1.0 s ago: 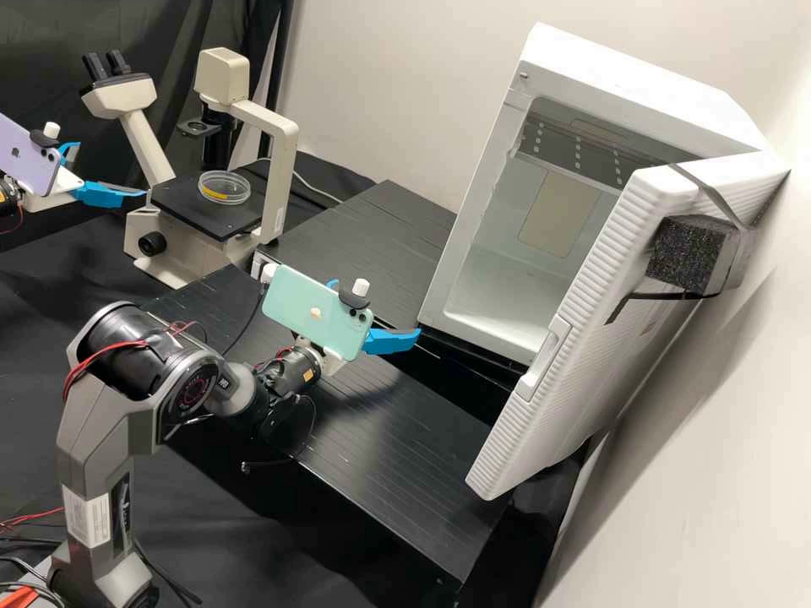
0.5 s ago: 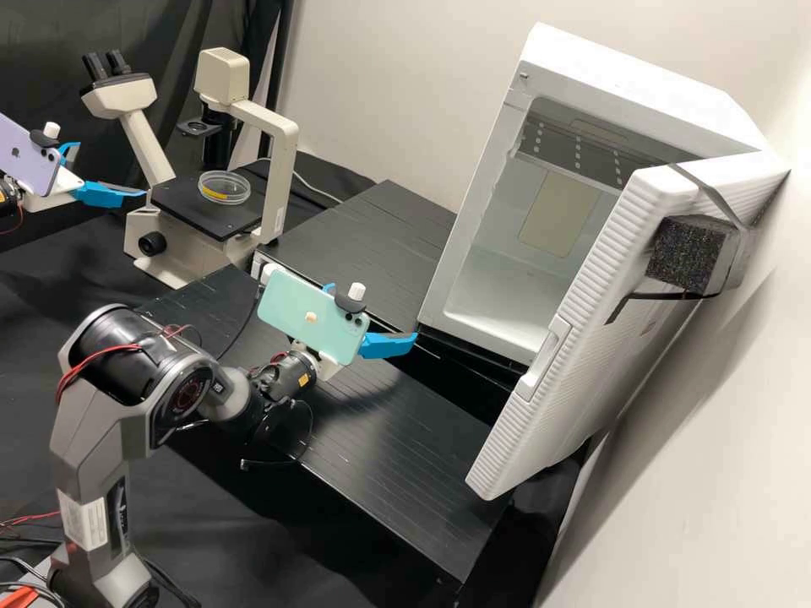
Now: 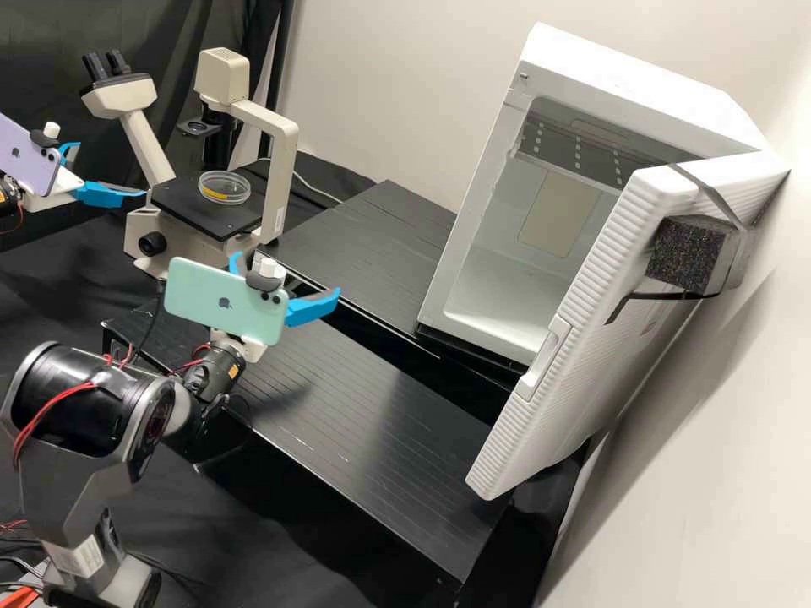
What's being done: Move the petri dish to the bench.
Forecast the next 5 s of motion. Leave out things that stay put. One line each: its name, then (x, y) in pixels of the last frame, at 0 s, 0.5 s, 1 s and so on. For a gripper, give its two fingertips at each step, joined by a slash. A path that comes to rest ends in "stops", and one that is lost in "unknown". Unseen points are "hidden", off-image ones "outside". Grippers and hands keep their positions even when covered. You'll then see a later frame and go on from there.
robot's right gripper: (338, 297)/(227, 255) (298, 213)/(180, 185) (262, 184)/(149, 161) (250, 184)/(145, 163) (254, 200)/(158, 171) (250, 192)/(155, 169) (267, 197)/(178, 166) (265, 196)/(175, 166) (251, 190)/(193, 173) (241, 198)/(182, 180) (241, 202)/(182, 185)

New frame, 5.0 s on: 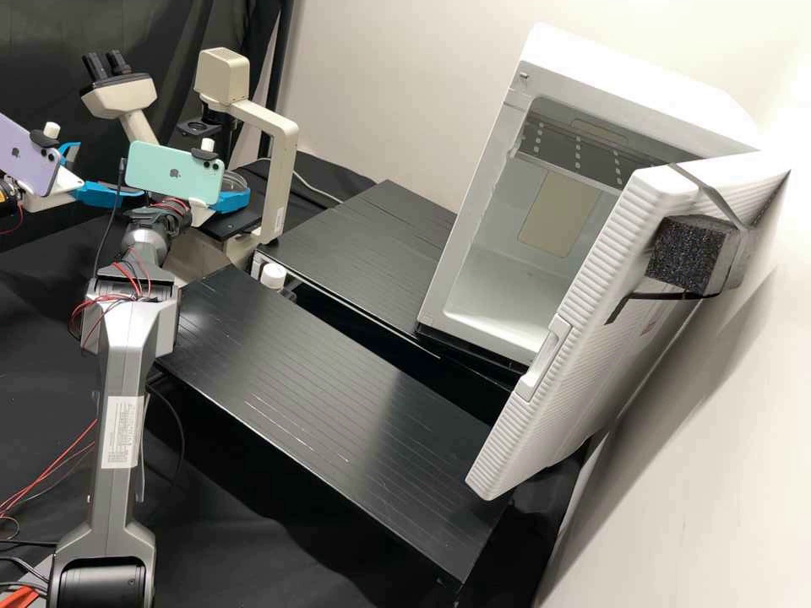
clear petri dish with yellow tape: (224, 189) (221, 187) (221, 190) (232, 202) (240, 212) (255, 229) (307, 296) (328, 350) (329, 361) stops
robot's right gripper: (241, 202)/(182, 185) (241, 203)/(182, 186) (241, 206)/(182, 189) (254, 202)/(193, 184) (265, 215)/(200, 198) (282, 234)/(212, 208) (332, 311)/(266, 278) (352, 365)/(291, 326) (363, 394)/(270, 332) (364, 395)/(271, 332) (370, 387)/(274, 306)

